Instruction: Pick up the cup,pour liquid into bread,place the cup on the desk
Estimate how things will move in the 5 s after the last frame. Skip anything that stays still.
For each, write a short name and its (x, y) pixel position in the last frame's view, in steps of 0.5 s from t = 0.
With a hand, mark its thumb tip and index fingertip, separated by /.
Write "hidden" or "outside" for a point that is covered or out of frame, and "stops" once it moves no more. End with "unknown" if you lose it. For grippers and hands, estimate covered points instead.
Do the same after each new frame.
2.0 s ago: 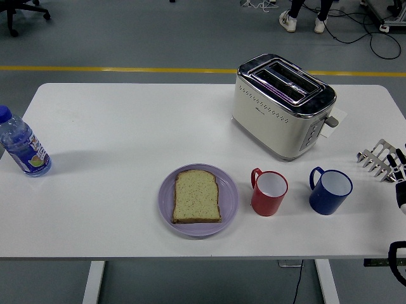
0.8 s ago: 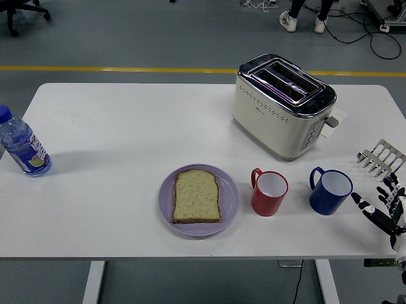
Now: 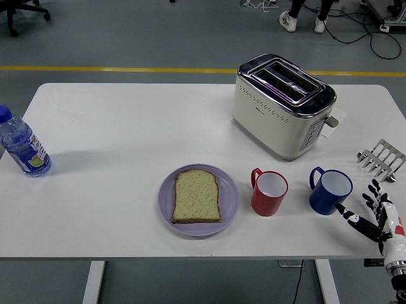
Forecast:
blue mug: (331, 191) (331, 191) (331, 191) (328, 190) (326, 189) (325, 189) (325, 188) (326, 188) (330, 187) (337, 184) (349, 164)
five-fingered robot hand: (337, 205)/(374, 181) (324, 203)/(357, 175) (312, 193)/(347, 168) (309, 188)/(345, 163) (307, 188)/(342, 165) (305, 188)/(341, 165) (306, 186)/(341, 164) (307, 185)/(340, 163) (311, 184)/(337, 168) (318, 181)/(343, 167) (329, 163)/(357, 147)

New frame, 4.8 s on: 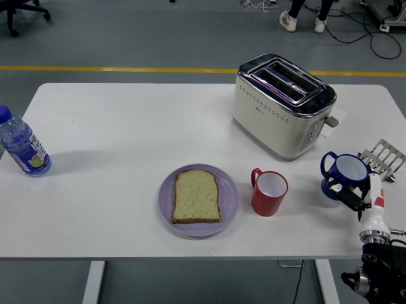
blue mug: (344, 176) (357, 146) (318, 132) (281, 120) (251, 124) (235, 153) (222, 167) (218, 151) (236, 114) (271, 99) (313, 79)
five-fingered robot hand: (325, 174)/(351, 160) (334, 145)/(366, 128) (298, 140)/(325, 112) (264, 137)/(285, 99) (243, 141)/(247, 100) (234, 166)/(220, 134) (224, 179)/(204, 152) (220, 166)/(202, 134) (227, 132)/(230, 91) (252, 109)/(276, 74) (292, 80)/(328, 58)

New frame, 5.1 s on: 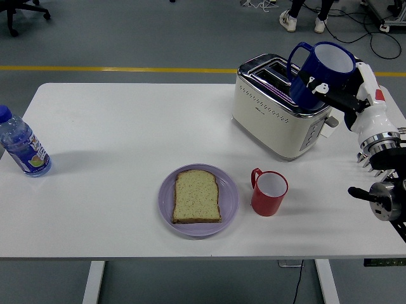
blue mug: (322, 75) (372, 84) (393, 117) (397, 144) (380, 161) (359, 174) (343, 182) (338, 189) (335, 191) stops
five-fingered robot hand: (301, 74)/(338, 54) (361, 78)/(393, 66) (382, 110)/(405, 100) (382, 139)/(405, 127) (362, 158)/(394, 144) (340, 171)/(369, 156) (325, 180)/(352, 165) (319, 186)/(346, 172) (317, 188)/(342, 174) (315, 187)/(341, 172) (315, 187)/(336, 167)

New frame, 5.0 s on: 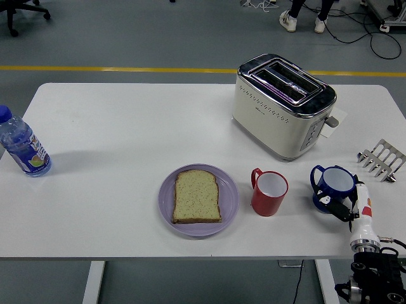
five-fingered robot hand: (315, 187)/(336, 167) (315, 188)/(349, 163) (314, 187)/(349, 159) (315, 184)/(352, 152) (327, 163)/(370, 130) (371, 138)/(402, 104) outside (404, 127)/(395, 121) (405, 136)/(400, 127) outside outside

